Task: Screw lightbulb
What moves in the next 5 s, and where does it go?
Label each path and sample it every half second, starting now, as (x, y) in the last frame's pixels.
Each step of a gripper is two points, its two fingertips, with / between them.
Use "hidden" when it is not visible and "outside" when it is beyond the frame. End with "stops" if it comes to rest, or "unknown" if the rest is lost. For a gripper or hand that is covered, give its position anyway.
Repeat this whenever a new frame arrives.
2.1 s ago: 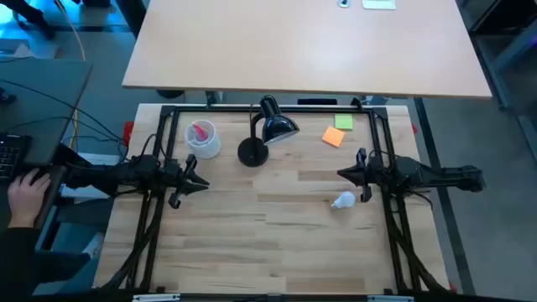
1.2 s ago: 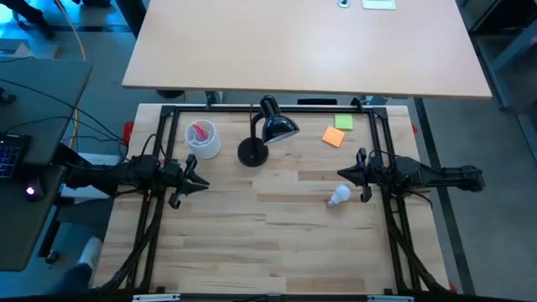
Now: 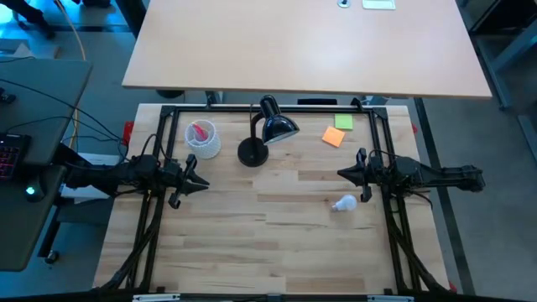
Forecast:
robot's left gripper: (209, 185)/(208, 188) (209, 184)/(208, 187) (209, 184)/(208, 187) (211, 171)/(211, 174) (211, 165)/(211, 168) (210, 161)/(210, 163) stops
robot's right gripper: (337, 173)/(337, 173) (337, 173)/(337, 173) (338, 167)/(338, 167) (348, 178)/(348, 178) (343, 207)/(338, 201) (343, 211)/(336, 198) (340, 204)/(335, 188) (352, 197)/(345, 181) (362, 202)/(353, 187) (359, 207)/(349, 192) (348, 211)/(344, 195)

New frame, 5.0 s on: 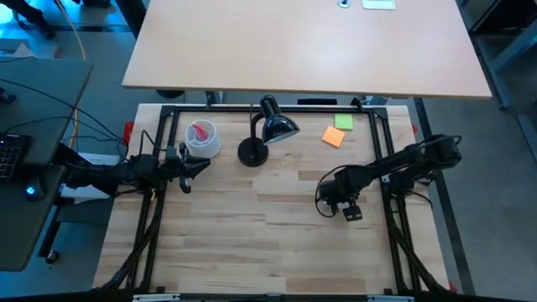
white light bulb: (340, 200) (337, 201) (336, 202) (336, 204) (336, 208) (330, 206) (311, 176) (302, 177) stops
robot's left gripper: (210, 160)/(210, 162) (210, 160)/(211, 163) (210, 160)/(210, 162) (209, 160)/(209, 163) (209, 158)/(209, 160) (213, 155)/(213, 157) (235, 153)/(235, 153) (259, 168)/(259, 178) (287, 180)/(287, 198) (289, 173)/(289, 192) (291, 177)/(291, 193)
robot's right gripper: (348, 211)/(344, 195) (327, 211)/(329, 195) (328, 211)/(329, 196) (332, 216)/(332, 200) (334, 219)/(333, 204) (328, 216)/(327, 204) (301, 180)/(303, 168) (295, 184)/(296, 173) (297, 192)/(293, 180) stops

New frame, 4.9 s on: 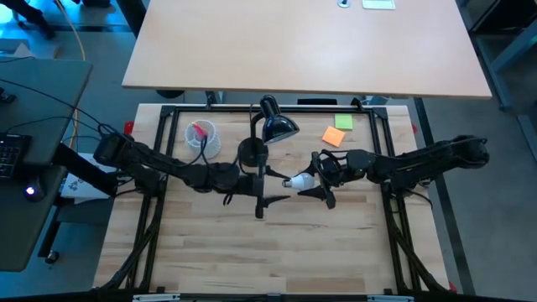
white light bulb: (300, 181) (300, 181) (293, 181) (285, 181) (278, 180) (274, 180) (269, 180) (270, 180) (269, 185) (270, 180) (270, 180)
robot's left gripper: (291, 178)/(290, 194) (291, 176)/(291, 187) (291, 178)/(291, 185) (289, 182)/(289, 189) (266, 177)/(266, 183) (258, 177)/(257, 183) stops
robot's right gripper: (297, 192)/(293, 179) (297, 192)/(293, 179) (297, 193)/(293, 179) (296, 194)/(293, 177) (295, 192)/(295, 175) (284, 208)/(285, 188) (273, 204)/(273, 183) (279, 187)/(279, 168) (294, 201)/(296, 183) (290, 209)/(289, 190) (284, 172)/(291, 155)

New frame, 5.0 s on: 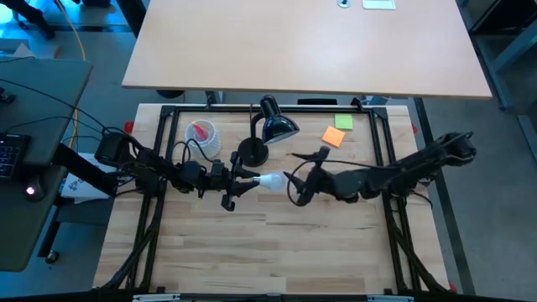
white light bulb: (270, 180) (270, 180) (270, 180) (272, 180) (278, 180) (284, 180) (284, 181) (284, 181) (285, 182) (286, 184) (302, 186)
robot's left gripper: (260, 176)/(259, 182) (260, 176)/(259, 182) (260, 176)/(260, 182) (260, 175)/(259, 182) (268, 176)/(268, 182) (274, 175)/(275, 181) (275, 176)/(275, 182) stops
robot's right gripper: (284, 172)/(291, 155) (295, 167)/(303, 149) (302, 184)/(307, 166) (293, 192)/(295, 173) (286, 200)/(286, 180) (282, 190)/(283, 171) (281, 192)/(282, 173) (278, 190)/(279, 172) (276, 190)/(278, 174) (281, 192)/(283, 177) (299, 194)/(302, 181)

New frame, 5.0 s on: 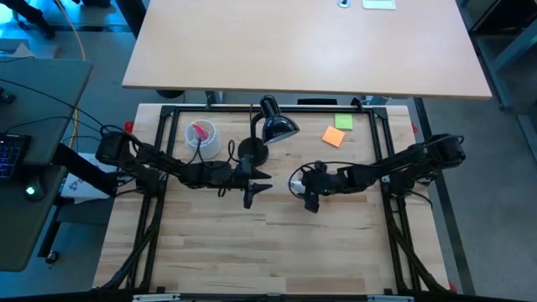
white light bulb: (302, 186) (308, 187) (311, 189) stops
robot's left gripper: (271, 177)/(272, 185) (271, 177)/(273, 185) (271, 177)/(272, 185) (261, 163)/(263, 171) (245, 127)/(245, 127) (250, 118)/(251, 119) (254, 120)/(255, 121) (250, 118)/(253, 125) (246, 124)/(248, 134) (255, 124)/(258, 132) (259, 131)/(260, 133)
robot's right gripper: (298, 194)/(301, 181) (304, 195)/(307, 183) (304, 196)/(308, 182) (303, 184)/(307, 168) (295, 161)/(301, 146) (293, 134)/(300, 125) (291, 119)/(292, 118) stops

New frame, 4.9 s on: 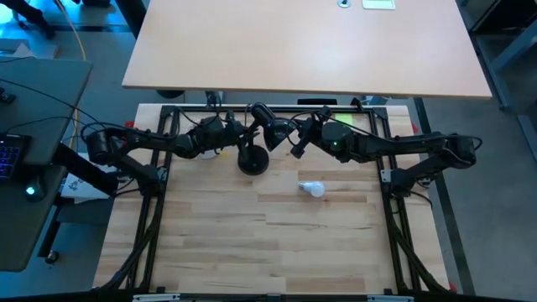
black desk lamp: (263, 139) (265, 141) (262, 148) stops
robot's left gripper: (258, 131)/(259, 133) (264, 132)/(265, 134) (265, 131)/(266, 133) (264, 133)/(266, 137) (256, 138)/(260, 146) (259, 135)/(261, 140) (259, 130)/(261, 134) (266, 132)/(267, 132) (269, 142)/(269, 142) (257, 142)/(259, 148) (246, 129)/(249, 140)
robot's right gripper: (290, 123)/(290, 122) (291, 124)/(291, 124) (275, 143)/(275, 143) (277, 151)/(277, 150) (283, 145)/(284, 144) (285, 146)/(286, 144) (285, 144)/(285, 143) (278, 143)/(278, 142) (278, 139)/(278, 138) (286, 137)/(287, 136) (286, 137)/(286, 136)

